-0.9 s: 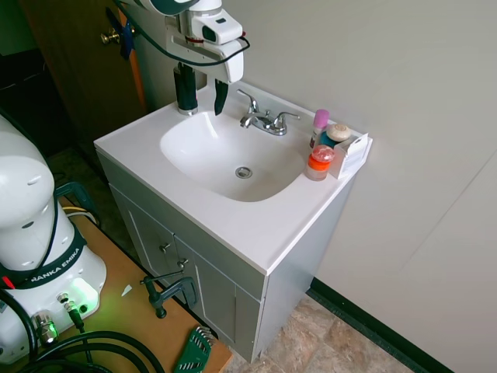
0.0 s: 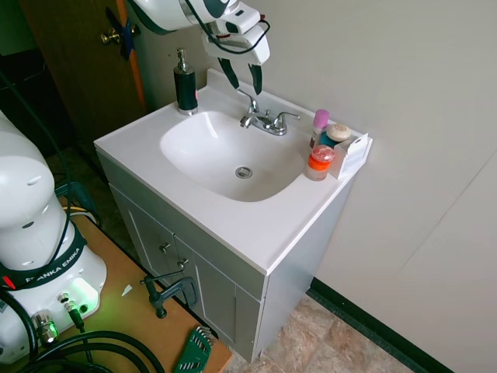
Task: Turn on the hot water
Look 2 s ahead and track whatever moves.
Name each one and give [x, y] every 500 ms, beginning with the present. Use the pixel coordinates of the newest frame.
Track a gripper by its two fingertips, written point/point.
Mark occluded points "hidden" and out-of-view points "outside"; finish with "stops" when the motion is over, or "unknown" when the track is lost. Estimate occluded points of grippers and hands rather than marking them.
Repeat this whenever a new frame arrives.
gripper: [252, 95]/[231, 87] [261, 82]/[242, 78] [263, 88]/[245, 84] [260, 106]/[242, 100] [249, 124]/[230, 114]

